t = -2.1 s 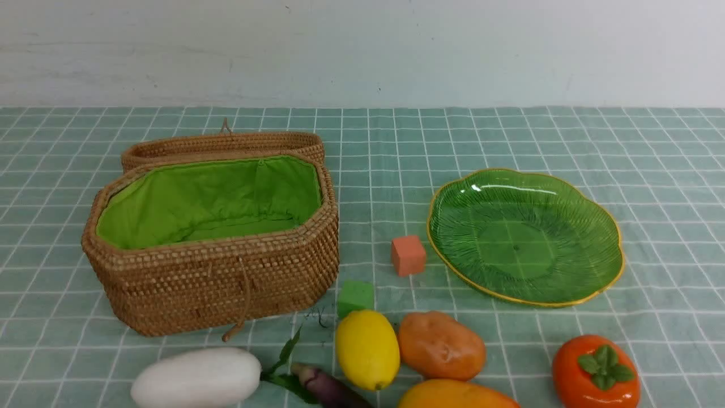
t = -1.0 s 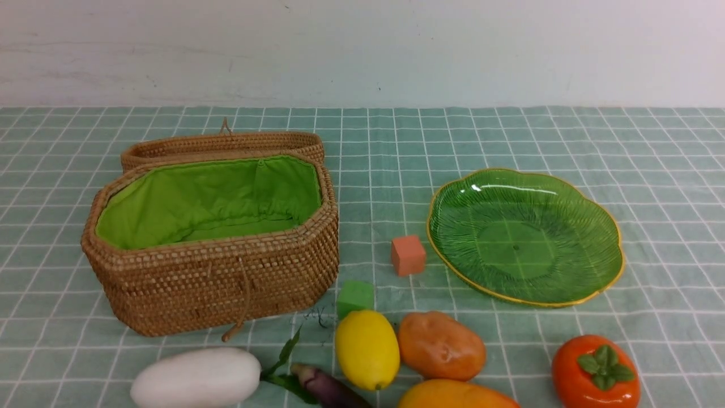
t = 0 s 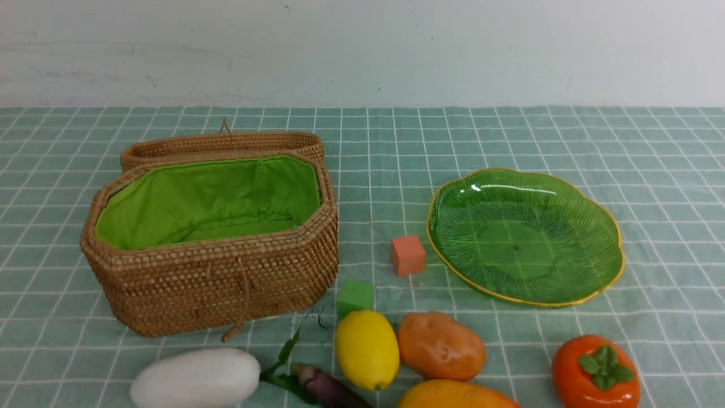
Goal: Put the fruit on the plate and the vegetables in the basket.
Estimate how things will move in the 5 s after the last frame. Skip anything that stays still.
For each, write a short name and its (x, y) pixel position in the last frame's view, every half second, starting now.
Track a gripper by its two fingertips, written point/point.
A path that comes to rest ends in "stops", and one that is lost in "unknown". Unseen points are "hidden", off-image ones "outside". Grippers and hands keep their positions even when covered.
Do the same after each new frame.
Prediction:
red chili pepper: hidden hidden hidden hidden hidden (285, 405) (232, 120) (246, 185) (259, 231) stops
robot's left gripper: outside outside (133, 362)/(162, 367) outside outside (201, 392)/outside (171, 93)/(185, 124) (214, 135)/(232, 166) (203, 150)/(245, 203) (154, 360)/outside (184, 351)/(200, 405)

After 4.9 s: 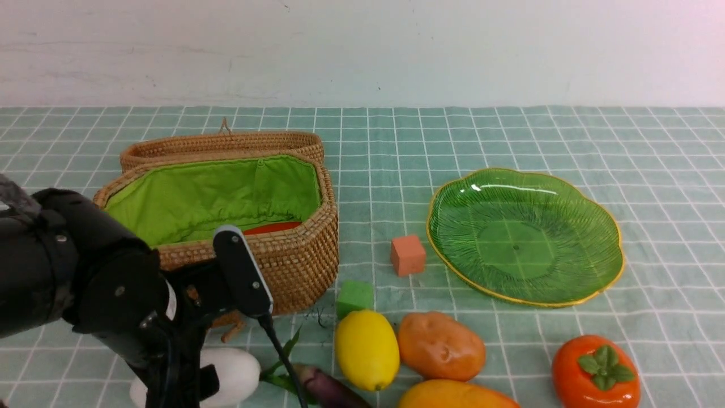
white radish with green leaves: (205, 377) (220, 381) (195, 274) (207, 254) (218, 233) (230, 213) stops
robot's left gripper: (179, 336)/(198, 390) (199, 372)/outside (151, 271)/(168, 326) (180, 102)/(209, 152) (194, 127)/(234, 175) (149, 127)/(207, 161) (171, 351)/(243, 338) outside outside/(390, 406) outside outside

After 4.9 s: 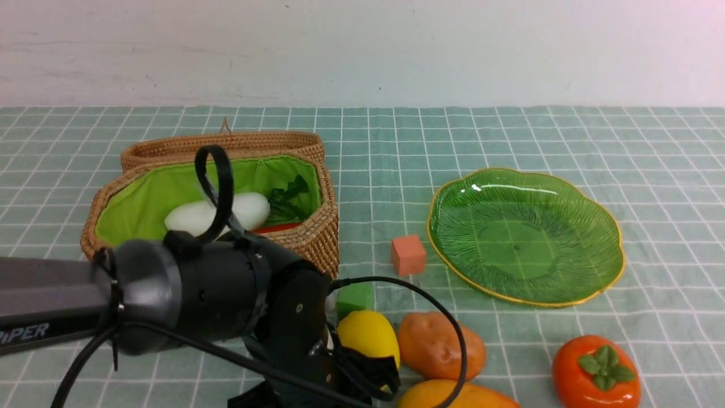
purple eggplant: hidden hidden (190, 172) (205, 196) hidden hidden hidden hidden hidden hidden hidden
robot's left gripper: outside (264, 403)/(313, 398) (159, 173)/(194, 143) (182, 203)/(210, 166) (157, 177)/(205, 139) (4, 164)/(4, 164) outside outside outside outside outside

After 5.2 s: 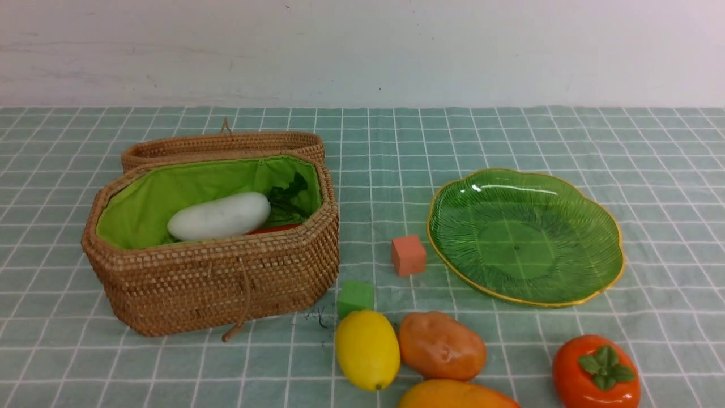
red-orange persimmon: (596, 375) (596, 375) (596, 375) (596, 375) (588, 372) (566, 321) (549, 191) (537, 192) (530, 231) (535, 231) (544, 232)
robot's right gripper: outside outside outside outside (607, 356)/(672, 379) (556, 362)/(599, 384) (545, 190)/(583, 209) (511, 190)/(545, 208) (526, 185)/(577, 196) outside/(520, 387) outside/(480, 382)

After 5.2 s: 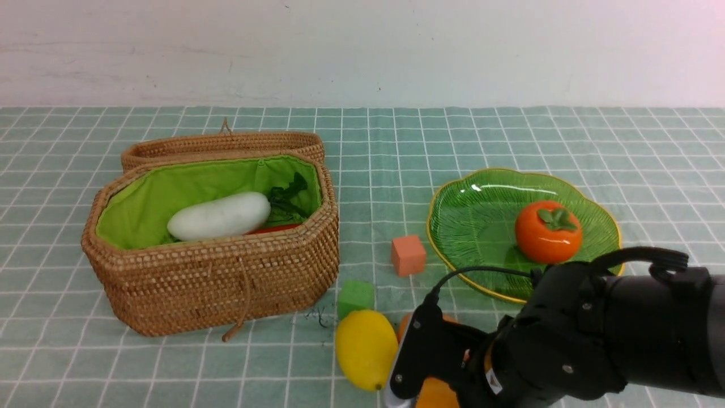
orange mango: (458, 401) (451, 176) (511, 213) (494, 224) (477, 236) stops
brown potato: (442, 346) (442, 346) (442, 346) (442, 346) (442, 346) (433, 283) (414, 228) (357, 208) (300, 188) (260, 186) (246, 210)
robot's right gripper: outside/(476, 396) (452, 236)/(492, 180) (484, 217)/(532, 216) (475, 216)/(527, 218) (420, 327)/(458, 287) (425, 380)/(457, 340) (370, 208)/(415, 177) (208, 185)/(262, 167) (225, 190)/(279, 167) (255, 199)/(313, 192) (232, 224)/(284, 197)

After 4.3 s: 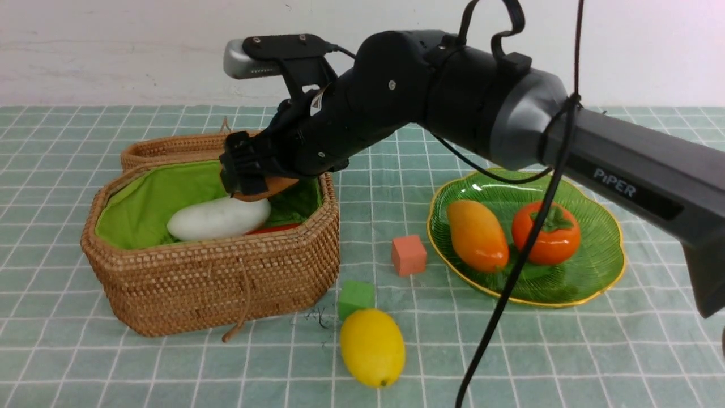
brown potato: (265, 176) (251, 200) (234, 220) (213, 221) (219, 222) (215, 222) (223, 222) stops
yellow lemon: (372, 347) (372, 347) (372, 347) (372, 347) (372, 351) (373, 374) (530, 221) (546, 254) (528, 265) (523, 269) (522, 269)
robot's right gripper: (230, 184)/(287, 167) (210, 142)/(265, 118) (192, 165)/(248, 136) (309, 147)/(338, 122) (348, 297)/(410, 272) (338, 381)/(388, 360) (491, 182)/(545, 178) (531, 220)/(590, 232) (552, 209)/(596, 215) (623, 240)/(623, 240) outside

